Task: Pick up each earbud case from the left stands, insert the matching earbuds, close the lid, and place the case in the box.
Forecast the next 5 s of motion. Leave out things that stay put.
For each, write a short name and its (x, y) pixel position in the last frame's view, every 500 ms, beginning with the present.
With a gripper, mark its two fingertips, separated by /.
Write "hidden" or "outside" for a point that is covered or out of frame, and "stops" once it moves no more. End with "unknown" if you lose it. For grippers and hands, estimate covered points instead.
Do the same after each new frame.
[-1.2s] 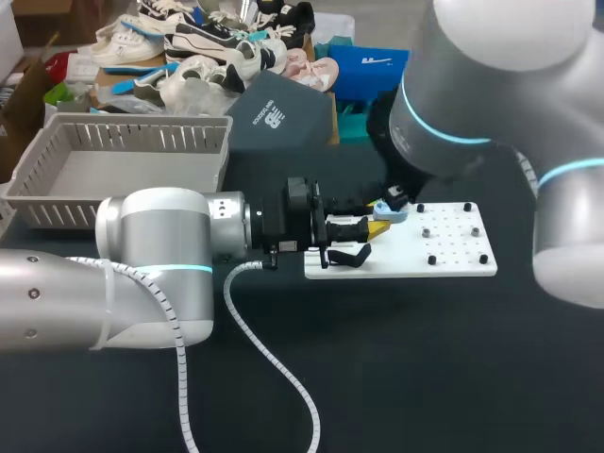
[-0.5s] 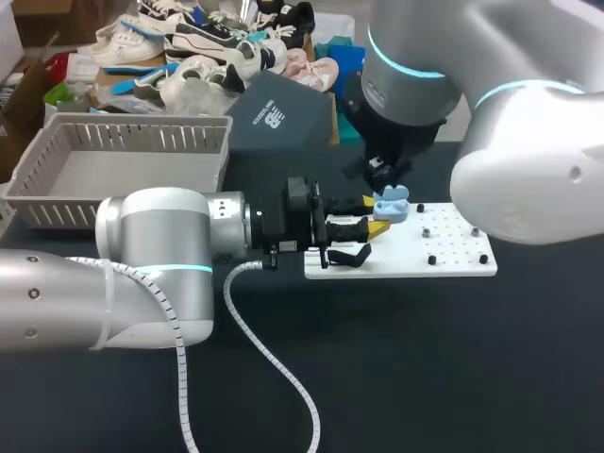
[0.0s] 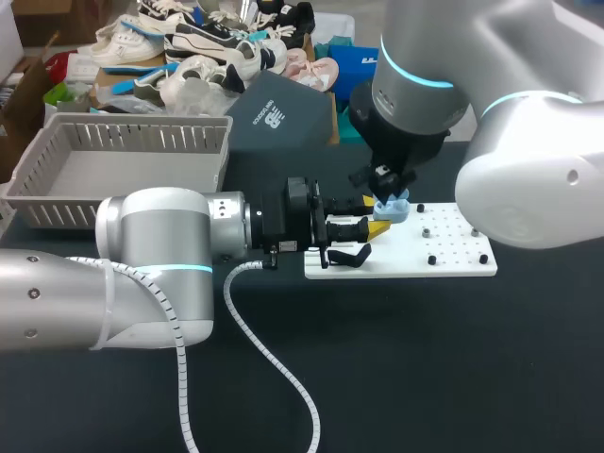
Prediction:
light blue earbud case: (391, 207) (391, 207) (391, 207) (391, 207) (391, 207) (391, 207) (392, 207) (392, 206) (392, 206) (370, 192) (349, 177)
robot's right gripper: (385, 198)/(394, 193) (385, 202)/(393, 197) (385, 204)/(394, 199) (384, 205)/(392, 200) (383, 207)/(392, 202) (380, 210)/(396, 201) (378, 209)/(397, 199) (390, 177)/(410, 168) (399, 176)/(416, 170) (394, 185)/(411, 179) (397, 192)/(415, 185)

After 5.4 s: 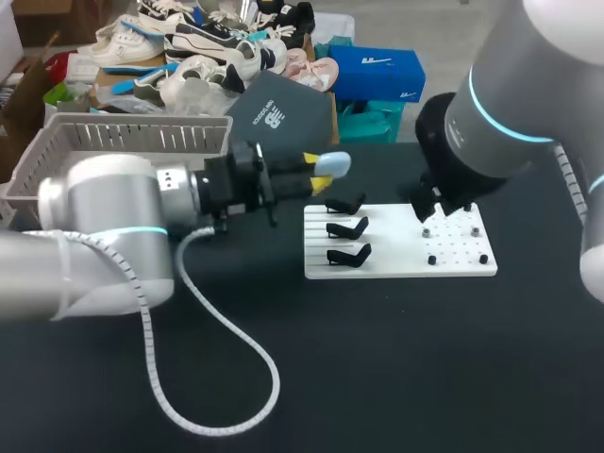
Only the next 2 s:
light blue earbud case: (332, 166) (285, 160) (237, 153) (190, 146) (201, 188)
robot's left gripper: (328, 165)/(332, 179) (215, 121)/(221, 134) (170, 140)/(178, 150) (181, 150)/(189, 159) (182, 144)/(201, 165)
robot's right gripper: (424, 215)/(444, 209) (439, 232)/(458, 227) (440, 237)/(459, 234) (435, 234)/(454, 232) (435, 234)/(454, 232)

